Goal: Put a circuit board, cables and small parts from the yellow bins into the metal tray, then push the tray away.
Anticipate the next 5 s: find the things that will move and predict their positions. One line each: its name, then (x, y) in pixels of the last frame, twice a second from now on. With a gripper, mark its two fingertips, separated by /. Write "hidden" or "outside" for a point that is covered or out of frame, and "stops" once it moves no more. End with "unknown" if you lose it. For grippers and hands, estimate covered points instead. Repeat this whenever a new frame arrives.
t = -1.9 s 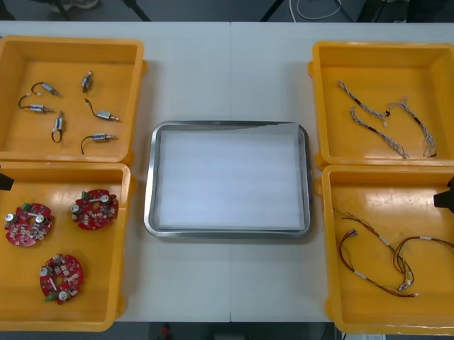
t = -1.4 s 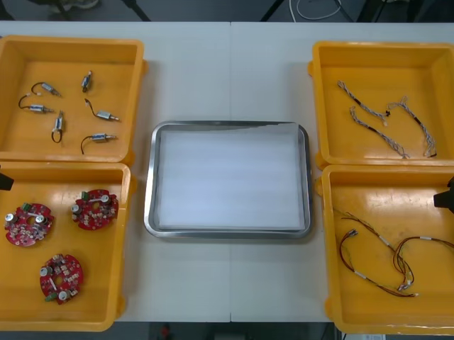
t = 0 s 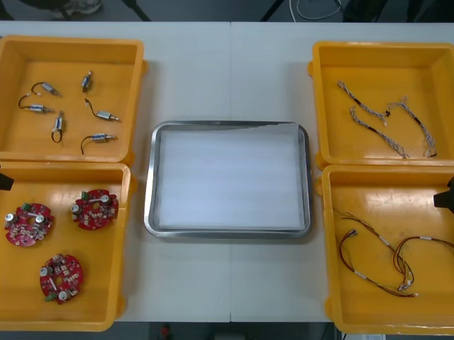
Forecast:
red, black and yellow cable: (423, 251) (423, 251) (423, 251) (423, 251) (423, 251) (423, 251) (423, 251) (423, 251) (425, 250) (428, 246) (434, 241)
left gripper: (10, 189)/(13, 181) (10, 189)/(13, 181) (10, 192)/(13, 184) (12, 196)/(15, 188) (23, 201)/(26, 192) (39, 207)/(43, 199) (46, 215)/(53, 205) (43, 222)/(58, 212) (41, 223)/(58, 216) (41, 223)/(55, 217) (40, 222)/(52, 217)
right gripper: (435, 206)/(434, 196) (435, 206)/(434, 196) (436, 206)/(435, 196) (438, 207)/(437, 197) (443, 217)/(443, 206) (438, 224)/(437, 216) (429, 231)/(419, 219) (423, 250)/(406, 227) (422, 250)/(409, 229) (427, 243)/(418, 229) (433, 234)/(429, 228)

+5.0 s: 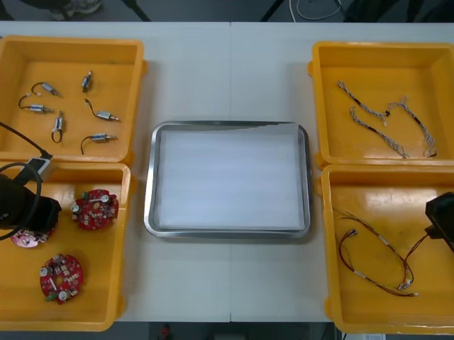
red round circuit board: (33, 226) (28, 220) (18, 210) (51, 188) (120, 176) (161, 183) (177, 194) (192, 203) stops
red, black and yellow cable: (431, 242) (449, 217) (451, 190) (444, 183) (429, 197) (421, 204) (421, 202) (420, 200) (408, 192) (350, 186) (305, 182)
left gripper: (40, 222)/(52, 217) (36, 217)/(48, 212) (28, 207)/(40, 202) (60, 184)/(73, 179) (130, 172)/(141, 167) (170, 181)/(183, 175) (183, 191)/(199, 185) (193, 198)/(212, 192) (177, 176)/(198, 171) (124, 122)/(148, 121) (66, 105)/(97, 97)
right gripper: (431, 235)/(426, 229) (448, 219)/(445, 212) (451, 202)/(449, 193) (446, 202)/(443, 192) (432, 216)/(426, 207) (425, 222)/(419, 213) (426, 221)/(419, 211) (426, 219)/(419, 210) (415, 212)/(409, 203) (358, 199)/(352, 191) (314, 192)/(310, 185)

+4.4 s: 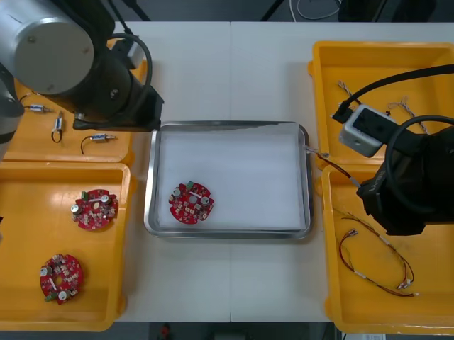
red, black and yellow cable: (357, 186) (308, 181) (289, 190) (271, 193) (263, 199) (259, 200) stops
small silver solenoid with black lead: (35, 107) (35, 107) (35, 107) (35, 107) (35, 107) (35, 107) (36, 107) (37, 107) (49, 103) (76, 94) (103, 84)
left gripper: (133, 125)/(155, 125) (71, 106)/(101, 98) (36, 100)/(65, 87) (28, 103)/(54, 87) (28, 108)/(50, 92) (26, 112)/(45, 94) (31, 118)/(44, 102) (35, 115)/(46, 106) (47, 109)/(58, 104) (73, 99)/(85, 94) (99, 89)/(113, 84)
right gripper: (364, 200)/(358, 192) (317, 191)/(313, 184) (296, 198)/(294, 191) (271, 202)/(271, 196) (263, 212)/(264, 204) (259, 216)/(261, 199) (272, 200)/(274, 183) (307, 164)/(306, 146) (346, 139)/(341, 123) (389, 132)/(382, 120) (433, 125)/(423, 117)

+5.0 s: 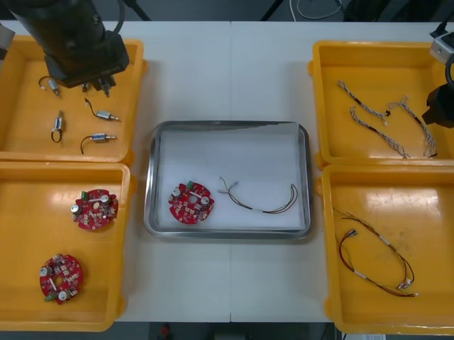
small silver solenoid with black lead: (103, 84) (144, 122) (167, 141) (176, 148) (181, 150) stops
black and white twisted cable: (416, 124) (416, 124) (416, 124) (416, 124) (416, 124) (416, 124) (416, 124) (416, 124) (416, 124) (421, 118) (414, 109)
left gripper: (99, 89)/(113, 84) (140, 125)/(152, 122) (162, 144)/(174, 141) (171, 151)/(183, 147) (173, 154)/(190, 148) (159, 142)/(180, 136) (113, 108)/(140, 103) (52, 83)/(80, 77) (35, 78)/(60, 74) (39, 84)/(59, 77) (43, 90)/(63, 83)
right gripper: (433, 125)/(423, 117) (435, 128)/(432, 111) (435, 126)/(432, 109) (435, 121)/(426, 110) (425, 126)/(418, 115) (411, 129)/(419, 115) (406, 129)/(421, 115) (409, 130)/(423, 117) (413, 132)/(422, 123) (422, 123)/(429, 117) (418, 111)/(423, 104)

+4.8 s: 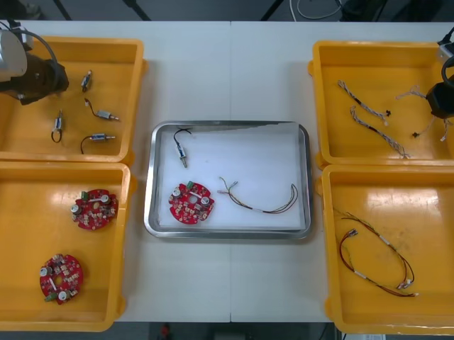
small silver solenoid with black lead: (51, 85) hidden hidden hidden hidden (57, 75) (60, 78) (65, 82) (70, 86) (96, 96) (141, 117)
black and white twisted cable: (430, 110) (391, 108) (352, 106) (309, 113) (264, 138) (253, 146) stops
left gripper: (43, 91)/(62, 83) (44, 90)/(63, 83) (45, 90)/(63, 82) (46, 89)/(62, 83) (48, 88)/(60, 84) (52, 82)/(63, 79) (56, 81)/(68, 79) (60, 85)/(72, 85) (65, 90)/(77, 91) (90, 99)/(103, 100) (135, 120)/(148, 121)
right gripper: (433, 112)/(438, 106) (396, 109)/(401, 103) (359, 107)/(363, 100) (315, 113)/(319, 106) (268, 136)/(270, 130) (257, 144)/(258, 137) (266, 148)/(268, 139) (278, 150)/(281, 138) (290, 153)/(294, 136) (326, 156)/(324, 142) (382, 157)/(379, 147)

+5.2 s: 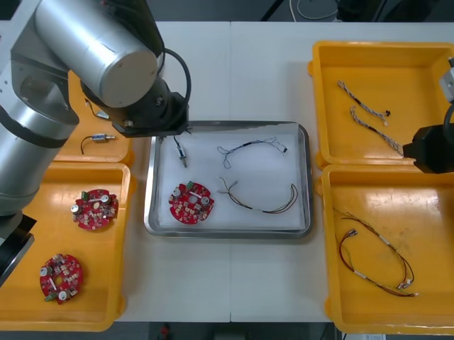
small silver solenoid with black lead: (161, 127) hidden (196, 152) (192, 154) stops
left gripper: (155, 131)/(167, 132) (187, 148)/(199, 148) (191, 154)/(201, 154) (185, 154)/(204, 154) (163, 140)/(185, 140) (118, 144)/(136, 141) (68, 151)/(78, 145) (17, 159)/(21, 150) (13, 169)/(17, 160) (10, 179)/(13, 169) (7, 187)/(10, 177)
right gripper: (405, 157)/(404, 147) (438, 195)/(437, 184) (433, 213)/(432, 203) (431, 211)/(430, 200) (406, 203)/(404, 193) (352, 212)/(351, 202) (291, 225)/(292, 215) (231, 237)/(233, 228) (228, 242)/(230, 233) (224, 246)/(226, 237) (222, 249)/(223, 241)

